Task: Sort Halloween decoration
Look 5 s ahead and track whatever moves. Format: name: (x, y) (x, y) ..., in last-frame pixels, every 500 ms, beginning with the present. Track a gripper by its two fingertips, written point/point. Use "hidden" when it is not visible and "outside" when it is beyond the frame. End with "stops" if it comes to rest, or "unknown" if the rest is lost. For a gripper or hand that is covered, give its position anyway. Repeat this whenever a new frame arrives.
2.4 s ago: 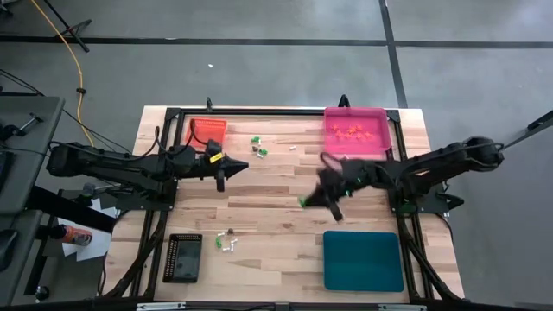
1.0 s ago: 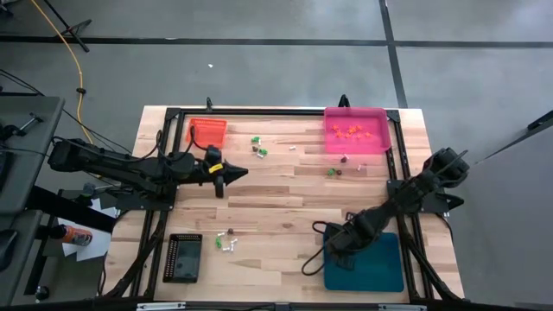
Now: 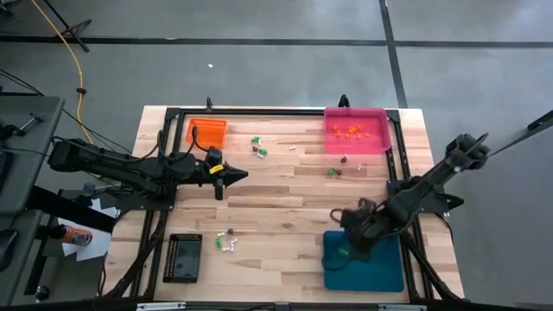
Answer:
robot's left gripper: (248, 175)/(248, 175) (248, 175)/(248, 175) (248, 174)/(248, 174) (249, 171)/(249, 171) (249, 171)/(249, 171) (249, 171)/(249, 171) (248, 187)/(248, 195) (221, 243)/(216, 253) (225, 239)/(218, 247) (221, 239)/(214, 246) (221, 238)/(219, 240)
robot's right gripper: (349, 240)/(352, 227) (336, 217)/(340, 208) (301, 181)/(303, 172) (299, 173)/(299, 173) (299, 173)/(299, 173) (299, 174)/(299, 174) (301, 176)/(301, 176) stops

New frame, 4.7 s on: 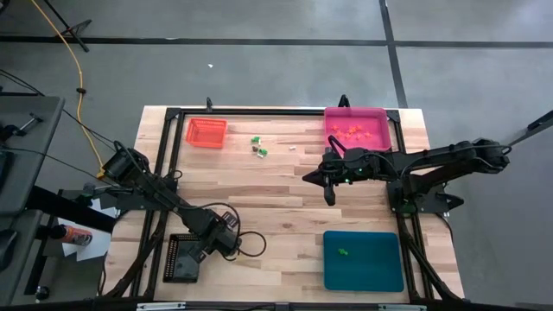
small green toy: hidden hidden hidden (267, 168) (273, 170) (282, 176) (283, 177) (283, 177) (299, 176) (326, 216) (337, 248)
robot's left gripper: (221, 238)/(214, 245) (221, 238)/(220, 239) (238, 217)/(238, 217) (266, 168)/(266, 168) (271, 170)/(271, 170) (284, 178)/(284, 178) (284, 178)/(284, 178) (283, 179)/(283, 179) (272, 171)/(273, 179) (248, 163)/(250, 171) (246, 168)/(248, 175)
robot's right gripper: (303, 179)/(303, 179) (303, 179)/(303, 179) (303, 180)/(303, 180) (300, 178)/(300, 178) (297, 166)/(297, 165) (285, 180)/(286, 168) (285, 179)/(285, 174) (282, 179)/(283, 176) (291, 176)/(291, 175) (327, 208)/(327, 207) (341, 268)/(341, 268)

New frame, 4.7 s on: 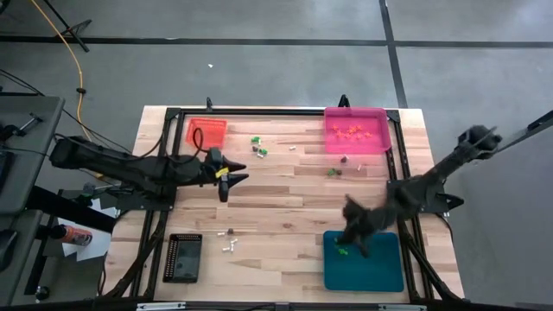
small green toy: (337, 241) (337, 252) (336, 263) stops
robot's left gripper: (246, 168)/(249, 175) (245, 168)/(248, 175) (245, 168)/(248, 176) (243, 165)/(245, 173) (248, 158)/(249, 166) (251, 150)/(252, 157) (252, 146)/(253, 153) (252, 151)/(253, 158) stops
robot's right gripper: (335, 241)/(335, 241) (343, 270)/(343, 269) (343, 272)/(344, 265) (331, 256)/(333, 249) (299, 182)/(301, 174) (299, 169)/(300, 160) (315, 163)/(322, 161) (323, 171)/(331, 172) (326, 173)/(334, 174) (326, 175)/(334, 172) (328, 173)/(333, 167)

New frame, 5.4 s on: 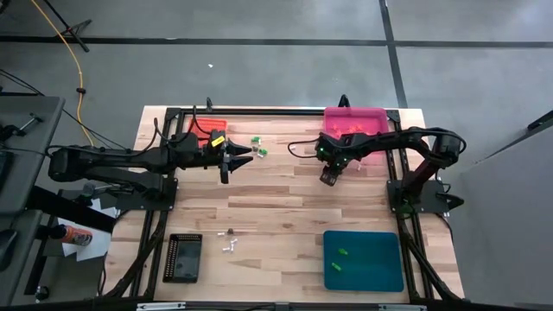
small green toy: hidden hidden (289, 154) (288, 157) (288, 161) hidden hidden (353, 257) hidden hidden (348, 263)
robot's left gripper: (252, 151)/(253, 158) (252, 151)/(253, 158) (253, 139)/(255, 146) (274, 146)/(274, 155) (273, 147)/(274, 156) (273, 147)/(274, 156) (273, 148)/(273, 156) (272, 147)/(273, 156) (272, 147)/(273, 155) (272, 146)/(273, 154) (266, 143)/(267, 151)
robot's right gripper: (326, 172)/(330, 166) (323, 175)/(323, 175) (289, 154)/(289, 154) (286, 163)/(286, 163) (286, 162)/(286, 162) (325, 239)/(325, 238) (360, 260)/(361, 259) (354, 260)/(354, 260) (349, 265)/(350, 260) (352, 260)/(353, 250) (302, 193)/(304, 184)

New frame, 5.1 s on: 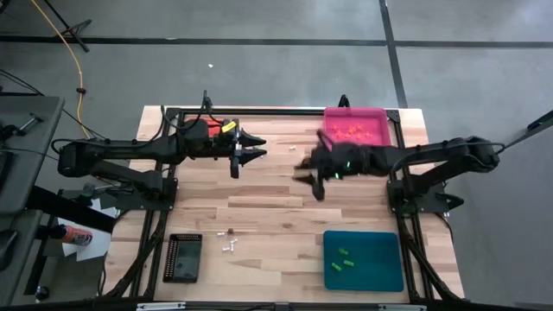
small green toy: hidden (263, 152) (263, 152) (263, 152) hidden hidden hidden hidden (261, 143) (259, 142) (255, 141)
robot's left gripper: (266, 144)/(267, 152) (266, 154)/(266, 154) (266, 153)/(266, 153) (267, 155)/(267, 155) (266, 149)/(266, 149) (264, 149)/(266, 152) (263, 150)/(265, 156) (268, 150)/(268, 151) (270, 137)/(270, 137) (253, 141)/(253, 141) (253, 140)/(253, 140)
robot's right gripper: (294, 179)/(295, 171) (287, 156)/(287, 156) (287, 154)/(287, 154) (287, 154)/(287, 154) (287, 153)/(287, 153) (287, 154)/(287, 154) (287, 154)/(287, 154) (287, 153)/(287, 153) (287, 152)/(287, 152) stops

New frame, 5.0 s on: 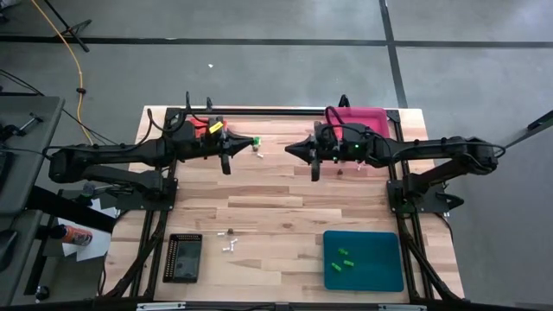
small green toy: (255, 141) (265, 143) (270, 144) (270, 143) (314, 154) (347, 246) hidden hidden hidden (365, 258) (365, 258)
robot's left gripper: (253, 140)/(253, 140) (267, 145)/(267, 145) (268, 143)/(268, 143) (267, 142)/(268, 144) (239, 131)/(242, 139) (244, 135)/(247, 142) (244, 135)/(247, 143) (244, 135)/(247, 143) (244, 135)/(247, 143) (252, 142)/(253, 147) (262, 149)/(262, 149)
robot's right gripper: (286, 149)/(286, 148) (268, 147)/(271, 138) (268, 147)/(271, 139) (270, 144)/(271, 144) (314, 156)/(314, 155) (349, 246)/(349, 246) (364, 263)/(364, 263) (365, 261)/(367, 257) (368, 263)/(370, 253) (305, 185)/(307, 177) (295, 151)/(295, 151)

